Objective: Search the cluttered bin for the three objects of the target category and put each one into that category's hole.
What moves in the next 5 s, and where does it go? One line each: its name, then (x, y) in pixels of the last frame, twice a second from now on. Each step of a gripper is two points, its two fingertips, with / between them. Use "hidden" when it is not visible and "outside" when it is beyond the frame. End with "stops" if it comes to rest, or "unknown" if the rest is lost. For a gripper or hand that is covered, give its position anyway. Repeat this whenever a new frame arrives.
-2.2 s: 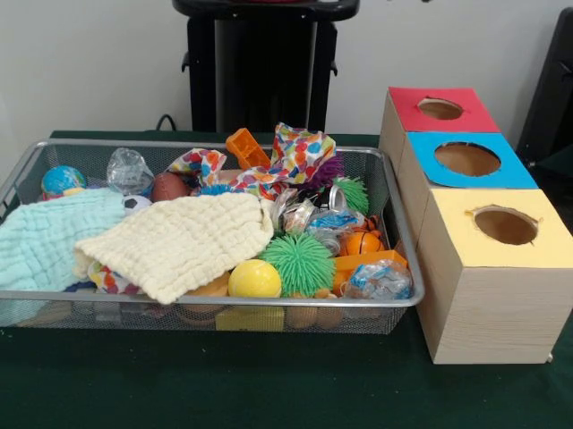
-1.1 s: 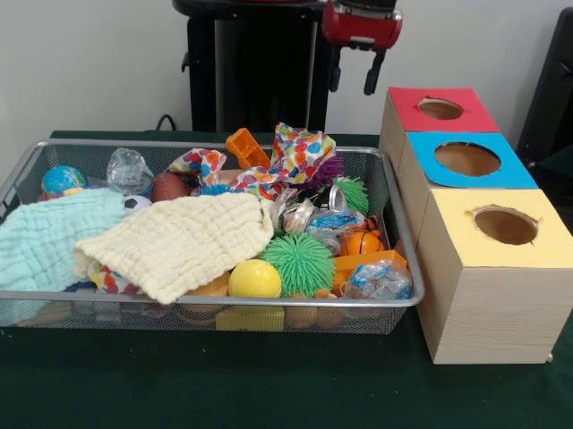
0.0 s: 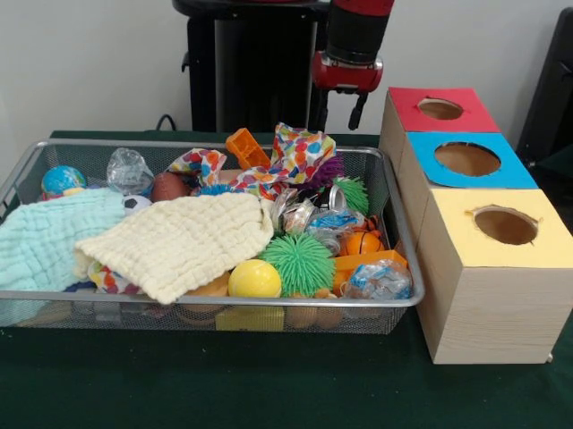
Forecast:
robot gripper: (320, 129)/(353, 129) (323, 134)/(355, 135) (334, 138)/(365, 139) (345, 143)/(376, 144) (346, 140)/(376, 142) (338, 138)/(369, 140) (329, 138)/(359, 140) (330, 117)/(362, 118) (341, 117)/(376, 116) (355, 126)/(393, 126) (359, 144)/(399, 144)

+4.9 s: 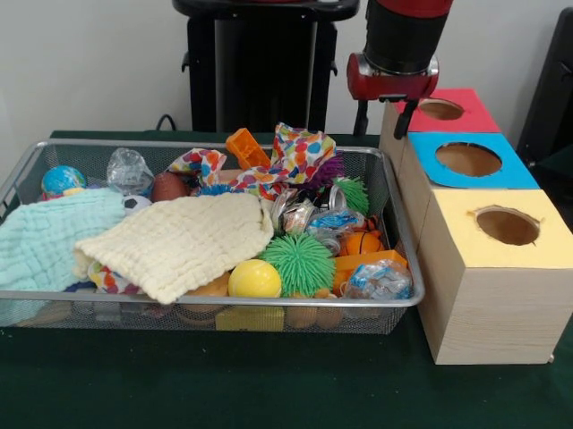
crushed clear plastic bottle with blue label: (333, 227) (333, 227) (333, 227) (333, 227) (333, 227) (331, 229) (325, 232) (321, 235) (312, 238) (303, 238) (298, 235)
robot gripper: (359, 139)/(398, 139) (359, 166)/(400, 166) (359, 187)/(402, 187) (357, 207)/(401, 207) (357, 213)/(400, 213) (353, 214)/(397, 216) (347, 217)/(390, 220) (344, 221)/(389, 224) (334, 220)/(379, 224) (316, 217)/(362, 222) (299, 214)/(346, 221)

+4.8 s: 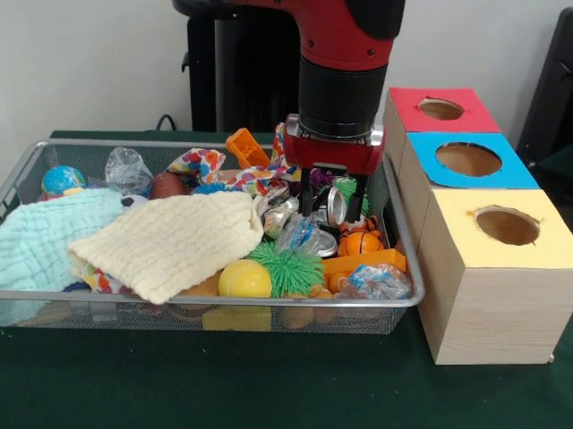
crushed clear plastic bottle with blue label: (299, 237) (296, 233) (294, 230) (290, 227) (302, 249) (319, 273) stops
robot gripper: (305, 215)/(352, 222) (293, 214)/(341, 221) (287, 213)/(335, 220) (274, 208)/(322, 216) (264, 178)/(315, 185) (274, 157)/(326, 163) (285, 168)/(336, 174) (298, 195)/(348, 200) (307, 222)/(356, 226) (306, 245)/(356, 248) (296, 267)/(348, 272)

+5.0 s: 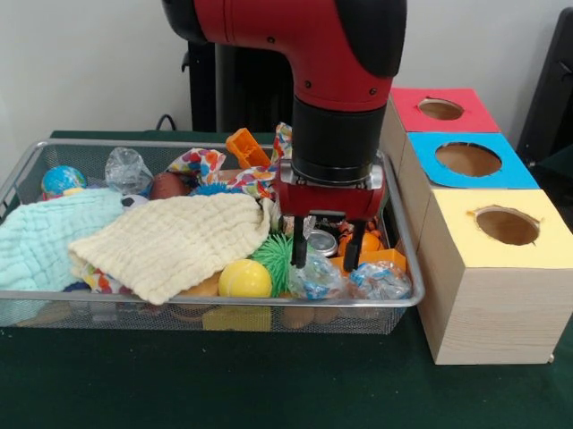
crushed clear plastic bottle with blue label: (317, 273) (319, 272) (319, 273) (321, 273) (320, 273) (309, 271) (308, 270) (311, 270) (313, 269) (316, 264) (332, 239)
crushed clear plastic bottle with blue label: (378, 285) (378, 284) (379, 282) (379, 282) (376, 282) (372, 292) (370, 296) (370, 297) (371, 295) (373, 292) (372, 297)
robot gripper: (298, 266)/(350, 271) (278, 273)/(330, 279) (280, 275)/(332, 282) (295, 280)/(347, 284) (291, 281)/(343, 283) (278, 281)/(329, 283) (284, 280)/(320, 283) (293, 279)/(320, 282) (296, 277)/(322, 279) (301, 268)/(328, 270) (322, 237)/(347, 239)

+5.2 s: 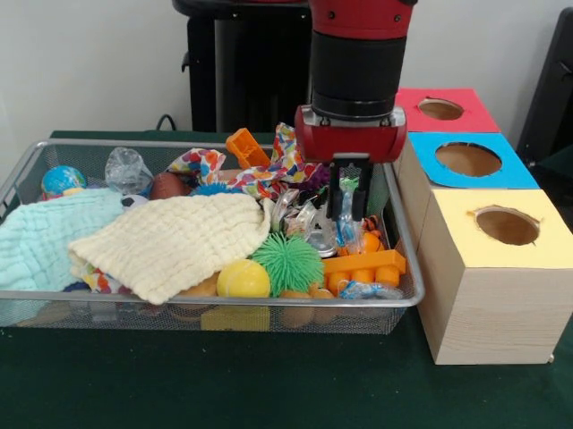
crushed clear plastic bottle with blue label: (341, 224) (350, 205) (361, 183) (385, 155) (405, 140) (418, 129) (433, 123) (446, 121) (444, 127) (443, 135) (457, 133)
robot gripper: (333, 219)/(358, 221) (344, 202)/(369, 203) (358, 179)/(383, 180) (384, 153)/(408, 153) (405, 136)/(429, 137) (418, 125)/(442, 126) (435, 120)/(457, 120) (449, 118)/(470, 118) (446, 125)/(468, 126) (446, 136)/(467, 137) (463, 140)/(483, 141)

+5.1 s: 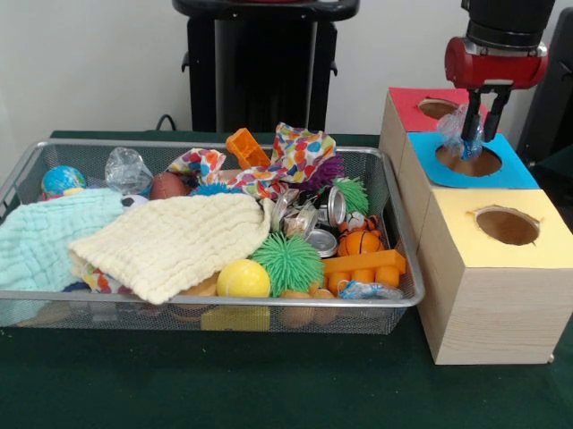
crushed clear plastic bottle with blue label: (460, 132) (462, 136) (456, 139) (454, 141) (452, 141) (453, 140) (454, 143) (468, 156) hidden hidden hidden
robot gripper: (466, 140)/(487, 141) (466, 148)/(490, 149) (458, 150)/(489, 152) (456, 152)/(482, 152) (448, 150)/(492, 151) (449, 146)/(495, 148) (452, 142)/(499, 145) (459, 123)/(506, 125) (455, 81)/(503, 83) (429, 76)/(479, 79) (366, 97)/(415, 103)

